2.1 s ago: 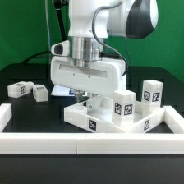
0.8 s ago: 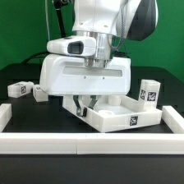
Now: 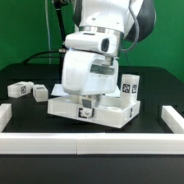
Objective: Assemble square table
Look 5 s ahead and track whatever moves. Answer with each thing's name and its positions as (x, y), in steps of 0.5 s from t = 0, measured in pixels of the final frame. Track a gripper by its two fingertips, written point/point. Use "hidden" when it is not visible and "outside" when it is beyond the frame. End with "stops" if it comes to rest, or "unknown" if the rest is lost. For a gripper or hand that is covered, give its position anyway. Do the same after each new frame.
white square tabletop with two legs: (96, 108) (121, 115) (129, 116) (132, 117) (135, 119) (135, 122) stops
gripper: (88, 116)/(89, 116) (121, 127)/(121, 126) (135, 127)/(135, 127) (140, 127)/(140, 127) (153, 131)/(151, 131) (153, 132)/(147, 131) (154, 133)/(146, 131) (151, 123)/(144, 122) (132, 76)/(131, 81) (106, 73)/(118, 79) (71, 53)/(94, 59)

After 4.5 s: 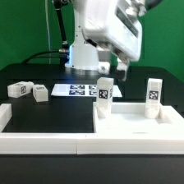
gripper: (106, 73)/(118, 79) (71, 53)/(94, 59) (60, 52)/(84, 58) (27, 50)/(53, 52) (35, 67)/(61, 67) (36, 74)/(63, 70) (30, 82)/(56, 78) (31, 84)/(56, 80) (32, 90)/(56, 87) (29, 93)/(53, 90) (32, 94)/(52, 92)

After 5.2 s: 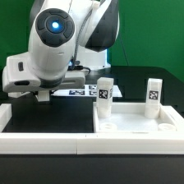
white table leg: (42, 93) (42, 93) (45, 72) (51, 65) (76, 49) (92, 52) (135, 58) (137, 62) (157, 77) (160, 82) (164, 99)
gripper: (36, 93)/(47, 93) (37, 93)/(47, 93) (39, 72)/(51, 70) (40, 68)/(51, 67) (76, 40)/(90, 41) (85, 44)/(100, 44) (139, 47)/(154, 47) (128, 49)/(143, 51) (153, 63)/(168, 63) (151, 64)/(166, 64) (157, 86)/(172, 85)

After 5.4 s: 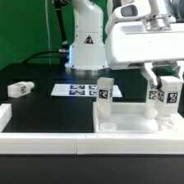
white table leg: (168, 99) (172, 103) (171, 108) (171, 111) stops
gripper: (160, 87)/(174, 86) (165, 90)/(179, 89) (164, 95)/(178, 93) (163, 99)/(177, 98) (161, 100)/(179, 98) (154, 101)/outside (153, 97)/outside (157, 104)/outside (160, 99)/outside (154, 99)/outside (159, 104)/(182, 100)

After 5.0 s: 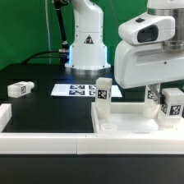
gripper: (159, 104)/(182, 100) (164, 102)/(180, 102) (165, 101)/(178, 103) (167, 99)/outside (155, 102)/outside (156, 104)/outside (164, 103)/(181, 102) (163, 102)/(179, 104) (166, 101)/(176, 105) (168, 101)/(177, 105) (162, 98)/outside

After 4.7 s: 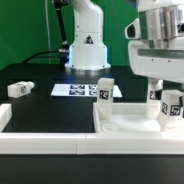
gripper: (163, 100)/(182, 105) (160, 100)/outside (156, 105)/outside (166, 104)/(182, 103) (163, 103)/(179, 105) (166, 103)/(176, 106) (166, 102)/(182, 107) (155, 105)/outside (157, 106)/outside (165, 105)/(180, 104) (165, 104)/(181, 105)

